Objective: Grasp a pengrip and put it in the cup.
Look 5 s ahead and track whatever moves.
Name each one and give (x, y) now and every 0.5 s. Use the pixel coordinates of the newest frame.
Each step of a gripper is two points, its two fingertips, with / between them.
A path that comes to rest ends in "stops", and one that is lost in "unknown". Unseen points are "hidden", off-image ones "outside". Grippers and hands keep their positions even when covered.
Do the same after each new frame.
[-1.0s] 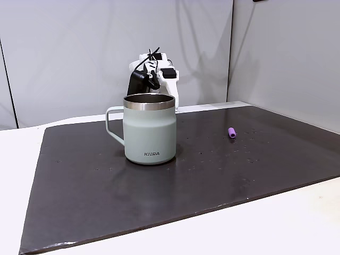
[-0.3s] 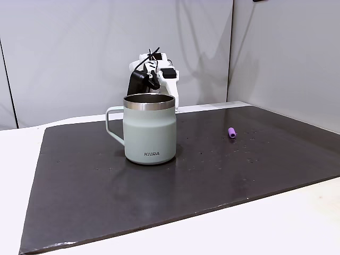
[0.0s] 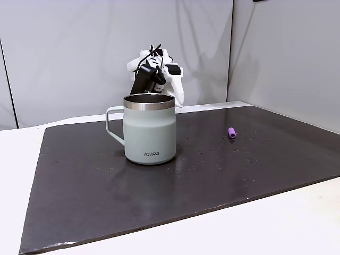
purple pen grip: (232, 133) (232, 133) (232, 133) (232, 133) (232, 133) (232, 133) (226, 132) (219, 118) (184, 77) (153, 63) (150, 71)
white robot gripper: (178, 107)/(182, 106) (197, 96)/(199, 94) (218, 97)/(226, 95) (220, 108)/(231, 107) (221, 120)/(236, 119) (222, 134)/(239, 133) (223, 137)/(230, 135) (217, 123)/(222, 122) (180, 80)/(185, 78) (145, 64)/(151, 63) (143, 72)/(148, 71)

